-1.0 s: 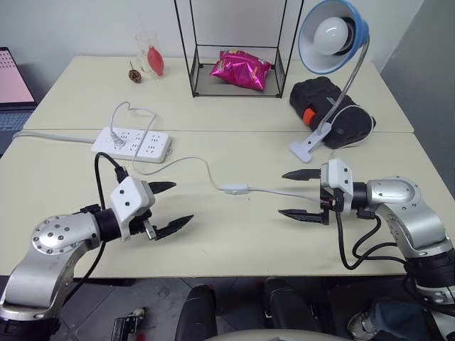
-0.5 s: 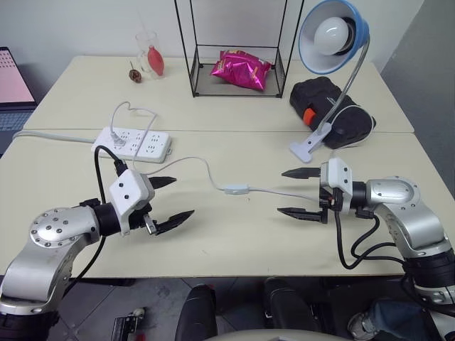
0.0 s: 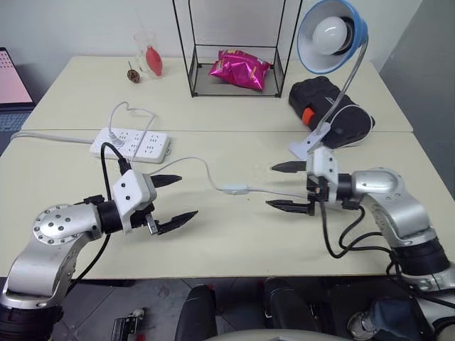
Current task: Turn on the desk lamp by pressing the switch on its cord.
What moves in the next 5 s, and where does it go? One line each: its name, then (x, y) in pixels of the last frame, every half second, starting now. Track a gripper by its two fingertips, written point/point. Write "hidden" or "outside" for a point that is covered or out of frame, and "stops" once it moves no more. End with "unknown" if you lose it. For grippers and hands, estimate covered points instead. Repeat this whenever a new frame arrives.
left gripper: (183, 178)/(198, 211) (190, 190)/(201, 224) (190, 193)/(200, 227) (191, 198)/(200, 233) (199, 185)/(209, 222) (217, 170)/(227, 208) (229, 175)/(237, 211) (230, 178)/(237, 206) (234, 190)/(237, 201) (225, 188)/(229, 206) (213, 185)/(218, 213)
right gripper: (270, 168)/(265, 202) (247, 166)/(242, 195) (241, 173)/(238, 200) (242, 184)/(240, 193) (243, 187)/(242, 195) (246, 187)/(246, 196) (245, 188)/(245, 198) (245, 188)/(245, 198) (246, 188)/(246, 198) (242, 187)/(243, 196) (238, 186)/(238, 195)

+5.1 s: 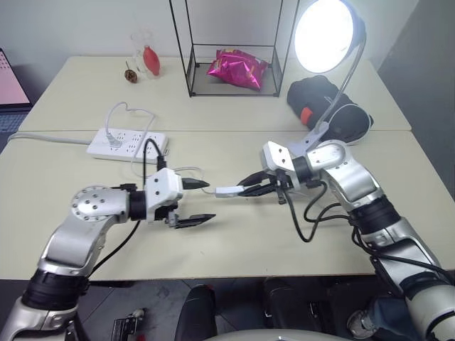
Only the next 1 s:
left gripper: (210, 185)/(216, 215) (195, 188)/(203, 217) (183, 190)/(195, 218)
right gripper: (237, 185)/(237, 195) (243, 177)/(244, 196) (257, 167)/(259, 196)

